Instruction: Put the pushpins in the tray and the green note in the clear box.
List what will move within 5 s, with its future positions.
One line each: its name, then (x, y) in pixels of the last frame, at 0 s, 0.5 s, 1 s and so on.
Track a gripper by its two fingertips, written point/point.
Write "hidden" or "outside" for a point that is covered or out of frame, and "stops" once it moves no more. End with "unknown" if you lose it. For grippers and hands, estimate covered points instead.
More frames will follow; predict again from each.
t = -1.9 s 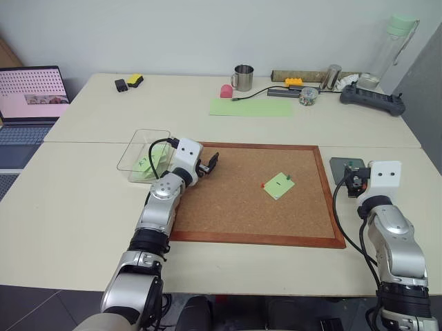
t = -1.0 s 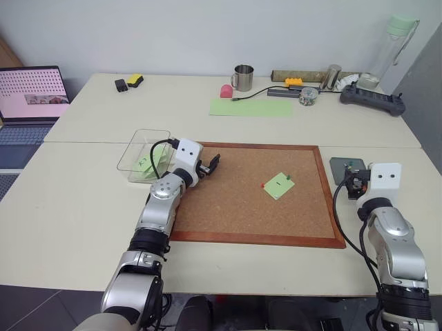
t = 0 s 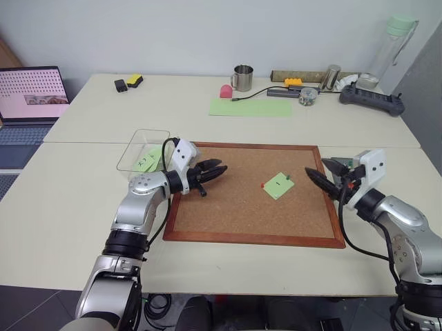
green pushpin: (288, 177) (288, 177) (288, 177) (288, 177) hidden hidden hidden (338, 175) (343, 176) stops
left gripper: (228, 167)/(222, 161) (233, 174)/(231, 173) (237, 191)/(235, 190) stops
right gripper: (305, 167)/(321, 159) (289, 179)/(303, 168) (281, 180)/(296, 170) (279, 179)/(289, 173) (282, 176)/(285, 174) (281, 164)/(283, 162) (318, 162)/(320, 161) (351, 160)/(362, 158) (291, 182)/(302, 175) (266, 196)/(274, 187) (268, 196)/(271, 192)

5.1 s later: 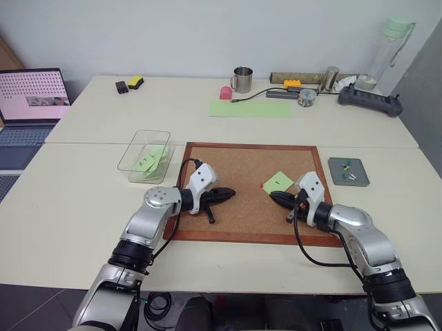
green paper note: (278, 185) (278, 185) (278, 185) (278, 185) (278, 185) (277, 185) (277, 183) (280, 176) (291, 159) (290, 161) (279, 169)
left gripper: (235, 193)/(234, 192) (235, 193)/(233, 192) (235, 193)/(233, 192) (235, 193)/(233, 192) (235, 193)/(233, 192) (234, 194)/(233, 192) (234, 194)/(233, 192) (234, 194)/(233, 192) (240, 196)/(235, 189) (254, 185)/(240, 170) (256, 159)/(240, 148)
right gripper: (269, 195)/(271, 193) (300, 153)/(303, 151) (339, 164)/(342, 162) (335, 161)/(343, 157) (293, 169)/(303, 163) (267, 179)/(275, 172) (252, 183)/(256, 178) (256, 173)/(257, 171) (264, 152)/(266, 151) (262, 157)/(264, 155) (253, 182)/(253, 179)

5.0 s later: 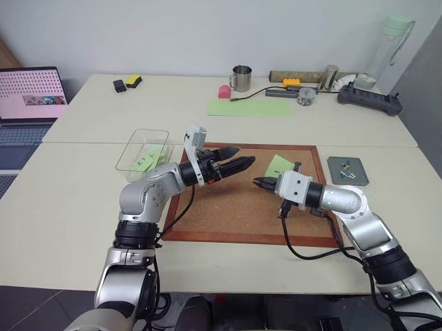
green paper note: (279, 169) (269, 176) (264, 174) (257, 177) (250, 177) (276, 172) (285, 175) stops
left gripper: (256, 159)/(240, 148) (264, 170)/(251, 160) (271, 175)/(261, 165) (261, 176)/(256, 171) (253, 173)/(251, 171) (282, 169)/(280, 167) (290, 173)/(286, 170) stops
right gripper: (253, 182)/(253, 179) (246, 197)/(247, 194) (240, 196)/(241, 193) (240, 196)/(241, 193) (246, 185)/(248, 182) (329, 160)/(332, 157) (346, 157)/(348, 155) (344, 157)/(359, 155) (347, 159)/(371, 152) (349, 162)/(375, 148) (350, 165)/(378, 145)

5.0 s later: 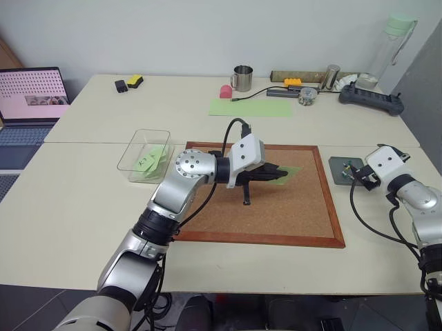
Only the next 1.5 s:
green paper note: (284, 175) (239, 167) (194, 158) (157, 152)
left gripper: (288, 173)/(284, 169) (238, 156)/(226, 154) (189, 139)/(167, 138) (151, 127)/(122, 128)
right gripper: (350, 165)/(378, 145) (321, 158)/(344, 137) (291, 151)/(311, 129) (269, 145)/(286, 123)

